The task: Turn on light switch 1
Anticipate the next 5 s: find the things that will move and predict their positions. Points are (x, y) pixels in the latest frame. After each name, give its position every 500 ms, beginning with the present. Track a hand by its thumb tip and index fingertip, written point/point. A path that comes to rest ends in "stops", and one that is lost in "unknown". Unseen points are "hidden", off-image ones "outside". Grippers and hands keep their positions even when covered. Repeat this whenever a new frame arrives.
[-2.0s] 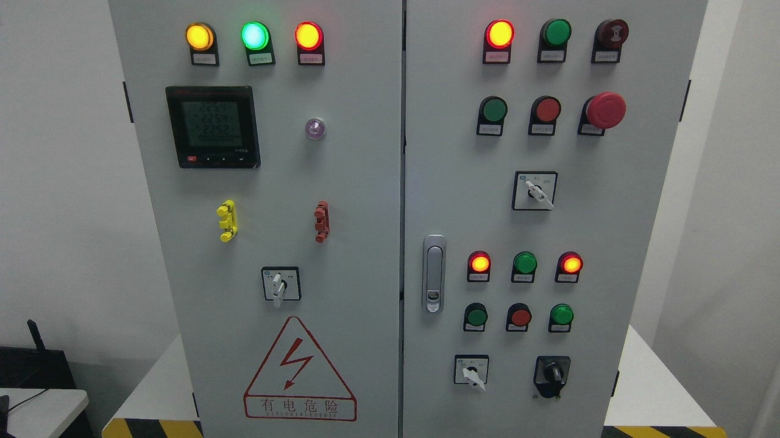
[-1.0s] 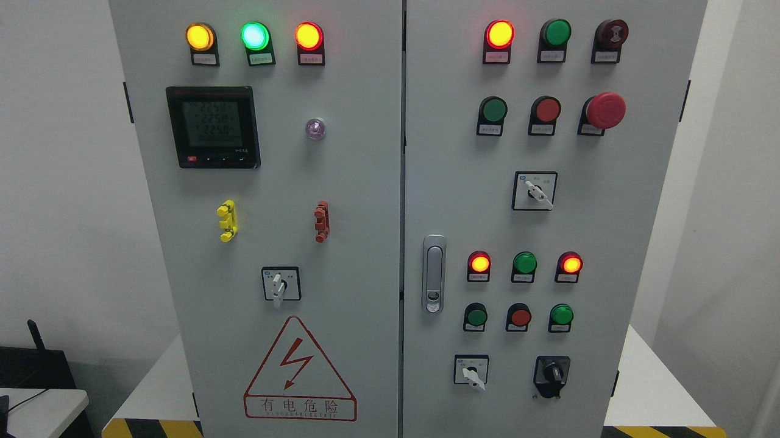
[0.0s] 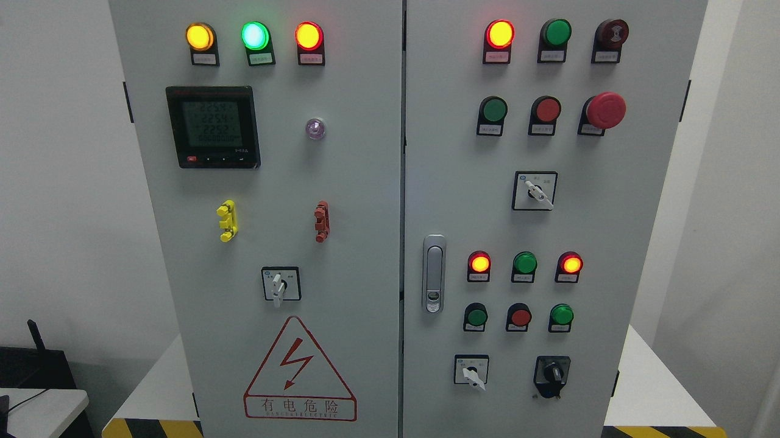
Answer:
robot hand: outside outside outside outside outside outside (177, 421)/(170, 409) (210, 398)/(205, 390) (227, 377)/(218, 374) (245, 355)/(232, 356) (265, 331)/(248, 333)

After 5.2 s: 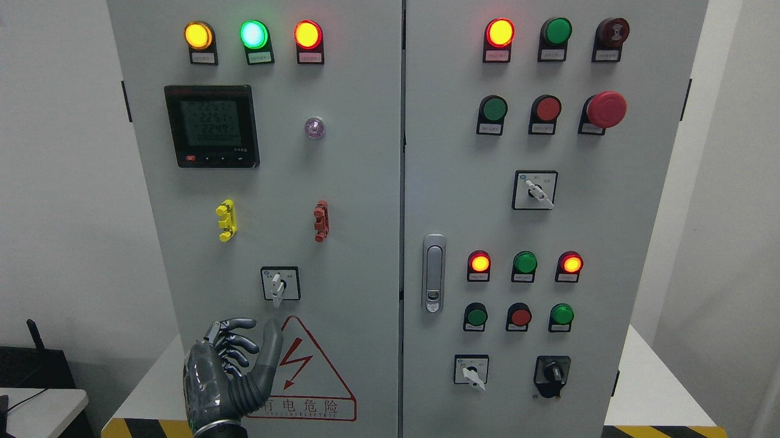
robot hand: (273, 321)/(255, 324) (283, 314)/(262, 315) (287, 305)/(263, 305) (292, 300)/(268, 298) (294, 297)/(273, 298) (293, 296)/(273, 299) (291, 290)/(272, 296) (289, 286)/(271, 294) stops

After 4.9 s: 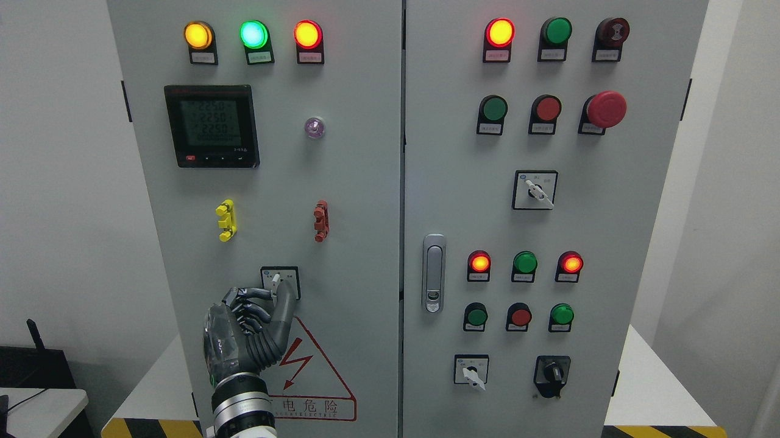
robot hand: (285, 282)/(272, 294) (284, 281)/(272, 294) (285, 279)/(272, 291) (284, 279)/(272, 291) (283, 280)/(272, 294) (283, 281)/(272, 294) (283, 280)/(272, 294) (278, 279)/(270, 293) (267, 279)/(261, 292) (271, 278)/(262, 292) (281, 276)/(269, 293)

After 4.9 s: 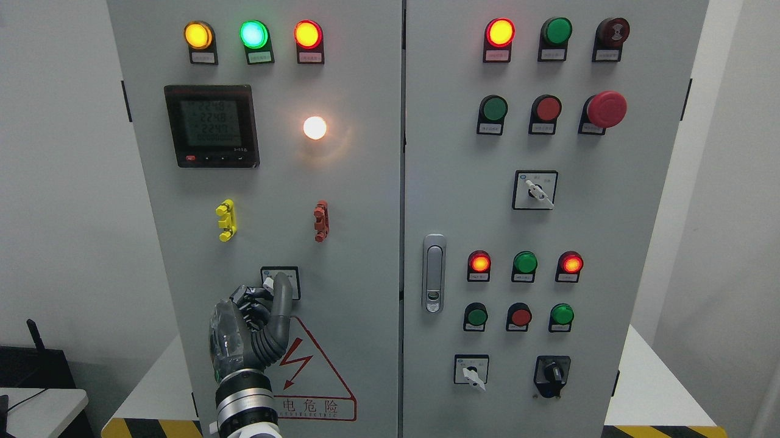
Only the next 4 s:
robot hand: (282, 275)/(269, 292) (280, 279)/(268, 298) (280, 306)/(269, 324) (260, 368)/(252, 369) outside outside outside outside outside

